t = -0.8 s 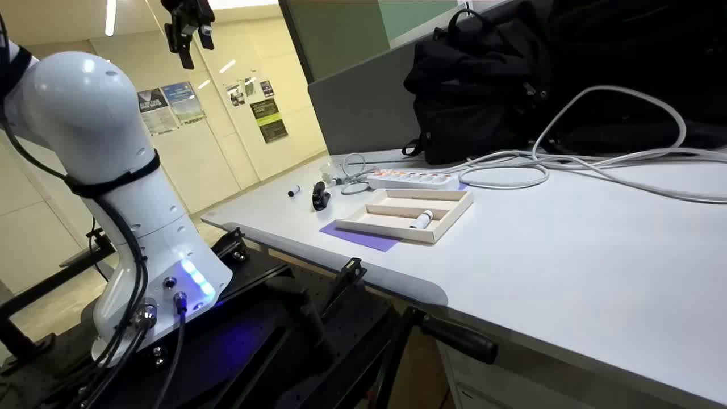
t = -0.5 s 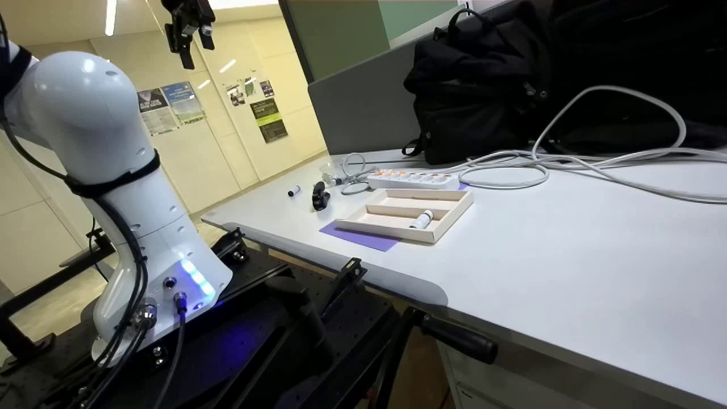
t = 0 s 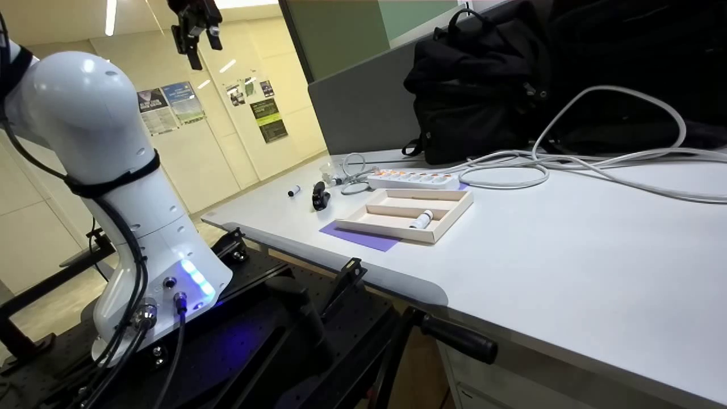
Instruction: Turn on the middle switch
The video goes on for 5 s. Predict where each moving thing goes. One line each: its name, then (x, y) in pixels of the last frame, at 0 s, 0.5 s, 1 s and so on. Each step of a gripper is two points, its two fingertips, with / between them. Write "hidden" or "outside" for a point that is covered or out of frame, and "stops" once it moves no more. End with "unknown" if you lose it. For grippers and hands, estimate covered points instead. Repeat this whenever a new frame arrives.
gripper: (218, 49)/(199, 68) (308, 76)/(285, 92) (374, 91)/(349, 103) (377, 92)/(352, 103) (395, 133)/(380, 137) (408, 153)/(406, 153) (410, 156)/(410, 156) (412, 161)/(412, 161) (414, 168)/(414, 168) stops

